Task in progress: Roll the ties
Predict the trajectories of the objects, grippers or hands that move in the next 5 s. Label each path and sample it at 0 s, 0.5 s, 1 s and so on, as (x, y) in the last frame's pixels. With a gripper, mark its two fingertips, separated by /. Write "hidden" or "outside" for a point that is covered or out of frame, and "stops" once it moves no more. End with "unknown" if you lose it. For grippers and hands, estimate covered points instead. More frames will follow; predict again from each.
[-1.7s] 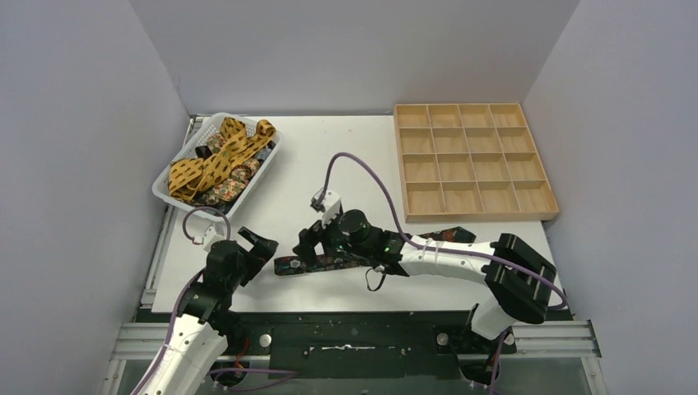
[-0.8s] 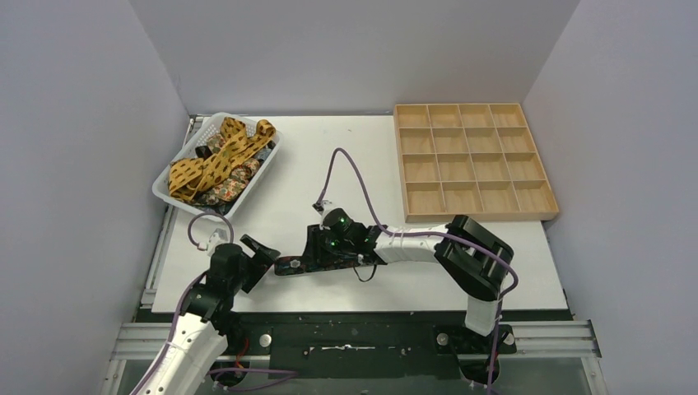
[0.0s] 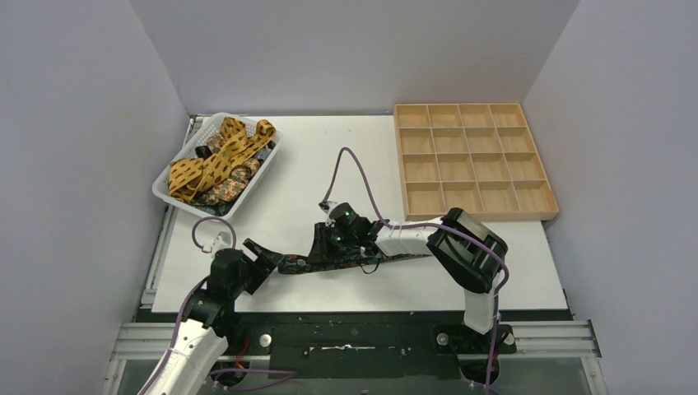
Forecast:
robot's left gripper: (266, 272)/(281, 255) (268, 273)/(281, 258) (271, 272)/(284, 258) (278, 269)/(290, 257) (284, 267)/(293, 257) (283, 268)/(293, 257) (283, 269)/(293, 258) (283, 270)/(289, 264) (278, 257)/(281, 255) (272, 249)/(276, 247) (268, 241)/(273, 240)
robot's right gripper: (308, 261)/(314, 260) (302, 258)/(308, 257) (306, 262)/(311, 262) (309, 264)/(314, 264) (309, 265)/(314, 265) (307, 264)/(312, 264) (306, 264)/(311, 264) (305, 264)/(310, 264) (302, 258)/(312, 259) (311, 245)/(323, 245) (321, 237)/(333, 237)

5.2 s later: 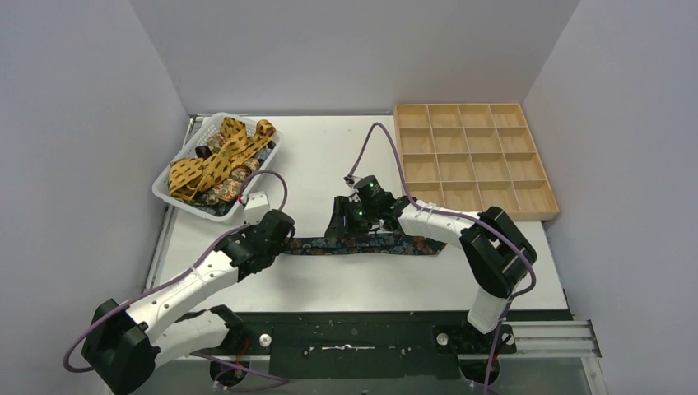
robot's left gripper: (266, 242)/(271, 241) (268, 240)/(273, 239) (279, 236)/(284, 236) (287, 231)/(292, 231) (284, 229)/(289, 229) (291, 230)/(295, 231) (301, 234)/(312, 237) (305, 222)/(329, 224) (281, 227)/(307, 222) (260, 232)/(283, 220) (252, 245)/(271, 227)
robot's right gripper: (326, 235)/(338, 236) (329, 238)/(342, 238) (342, 227)/(356, 229) (349, 223)/(364, 227) (343, 238)/(348, 240) (344, 238)/(349, 241) (357, 229)/(366, 234) (353, 225)/(369, 232) (341, 215)/(362, 217) (326, 221)/(349, 213) (319, 221)/(343, 206)

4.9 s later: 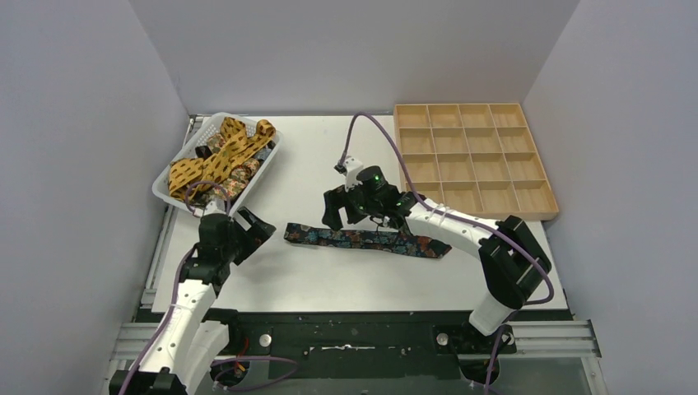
dark floral tie: (374, 241) (370, 241) (367, 242) (365, 246) (362, 253) (358, 258) stops
robot's left gripper: (253, 244)/(273, 227) (241, 254)/(259, 233) (239, 253)/(257, 232) (239, 253)/(257, 232) (242, 255)/(259, 234) (253, 260)/(268, 239) (263, 268)/(277, 248) (273, 266)/(287, 250) (276, 272)/(291, 257) (277, 270)/(292, 256) (283, 274)/(298, 262)
robot's right gripper: (323, 221)/(346, 207) (305, 227)/(325, 204) (293, 243)/(306, 215) (292, 247)/(300, 220) (297, 263)/(298, 249) (293, 281)/(294, 250) (294, 257)/(315, 232) (315, 260)/(327, 258) (308, 262)/(316, 261) (311, 264)/(317, 263) (313, 265)/(319, 264)

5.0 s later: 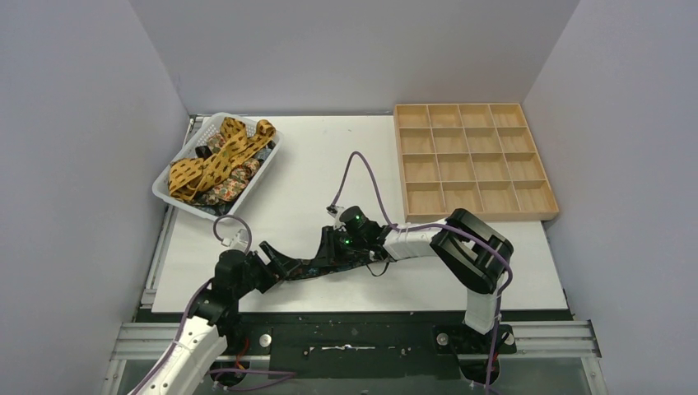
dark floral tie: (353, 259) (353, 259) (352, 257) (351, 256) (351, 254) (352, 250) (355, 247) (361, 246) stops
robot's left gripper: (283, 274)/(298, 262) (288, 274)/(299, 266) (289, 274)/(294, 270) (284, 267)/(288, 264) (278, 260)/(283, 258) (272, 249)/(278, 247) (283, 243)/(290, 243) (294, 241)/(301, 242) (294, 242)/(301, 244) (304, 245)/(326, 251) (299, 234)/(326, 230)
robot's right gripper: (313, 265)/(319, 265) (313, 264)/(318, 264) (312, 265)/(318, 265) (308, 258)/(323, 255) (315, 246)/(333, 242) (321, 242)/(341, 238) (343, 229)/(365, 230) (358, 227)/(380, 232) (363, 225)/(385, 232) (369, 220)/(391, 228) (358, 220)/(380, 224)

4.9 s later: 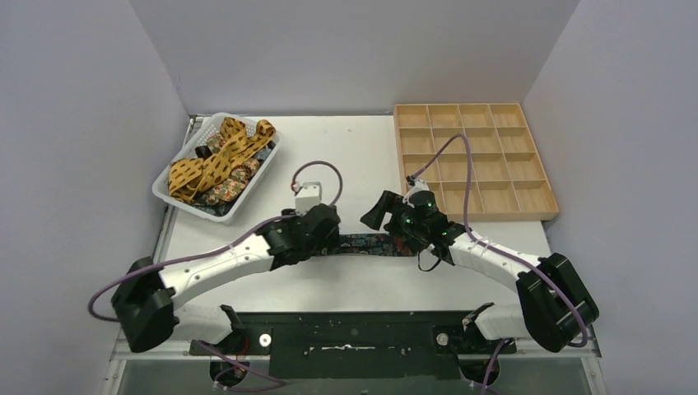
dark floral tie: (363, 245) (358, 245) (358, 245) (358, 248) (357, 250) (348, 266) stops
robot's left gripper: (305, 234)/(333, 232) (265, 245)/(289, 232) (266, 253)/(288, 238) (263, 255)/(285, 240) (263, 261)/(285, 246) (263, 261)/(284, 245) (262, 264)/(284, 248) (262, 268)/(281, 250) (265, 270)/(283, 252) (266, 272)/(283, 253) (268, 275)/(286, 257)
robot's right gripper: (361, 219)/(384, 226) (320, 258)/(333, 228) (308, 259)/(311, 226) (307, 259)/(309, 229) (311, 259)/(311, 245) (302, 286)/(301, 258) (315, 276)/(319, 242) (316, 258)/(334, 250) (308, 264)/(319, 262) stops

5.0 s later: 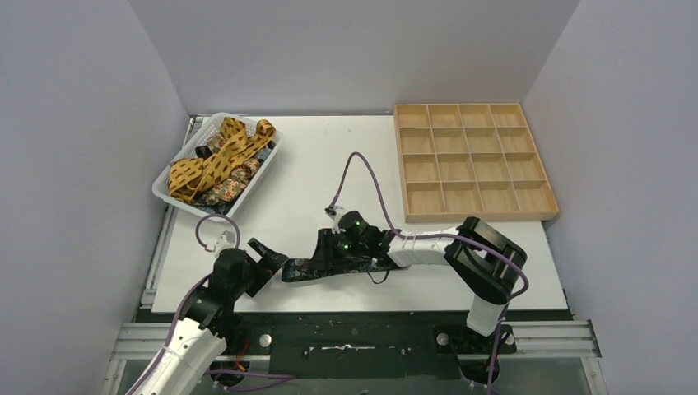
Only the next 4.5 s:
robot's left gripper: (268, 275)/(286, 257) (270, 276)/(288, 258) (277, 275)/(294, 260) (286, 275)/(302, 263) (289, 275)/(303, 265) (289, 273)/(301, 265) (291, 273)/(297, 269) (283, 263)/(288, 260) (284, 251)/(291, 249) (280, 248)/(287, 247)
robot's right gripper: (309, 266)/(318, 265) (311, 263)/(318, 263) (314, 264)/(321, 263) (314, 264)/(321, 263) (314, 264)/(321, 264) (314, 265)/(321, 264) (313, 265)/(320, 264) (308, 257)/(319, 256) (318, 249)/(330, 246) (326, 244)/(339, 242)

